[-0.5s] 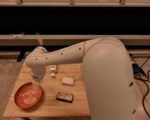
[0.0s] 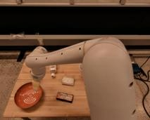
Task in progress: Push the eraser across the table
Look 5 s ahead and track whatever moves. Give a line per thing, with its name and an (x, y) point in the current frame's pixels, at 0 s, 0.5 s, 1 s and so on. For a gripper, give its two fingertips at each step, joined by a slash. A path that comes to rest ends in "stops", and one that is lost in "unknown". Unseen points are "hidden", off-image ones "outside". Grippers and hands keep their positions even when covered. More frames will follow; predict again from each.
robot's right gripper: (43, 77)/(36, 93) (43, 77)/(36, 93) (43, 77)/(36, 93) (43, 77)/(36, 93) (43, 77)/(36, 93) (46, 81)/(40, 97) (48, 87)/(43, 101) (49, 95)/(48, 99) (52, 95)/(52, 96) (55, 95)/(55, 96) (55, 95)/(54, 96)

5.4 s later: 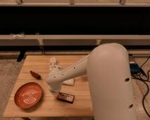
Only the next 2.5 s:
black eraser with orange label: (66, 98) (70, 100) (75, 103) (80, 106) (84, 109) (86, 111)
robot's right gripper: (56, 96)/(56, 97) (61, 97)/(61, 98) (66, 99)/(66, 99) (71, 101)/(70, 102) (75, 103)/(75, 104) (78, 105)/(78, 106)

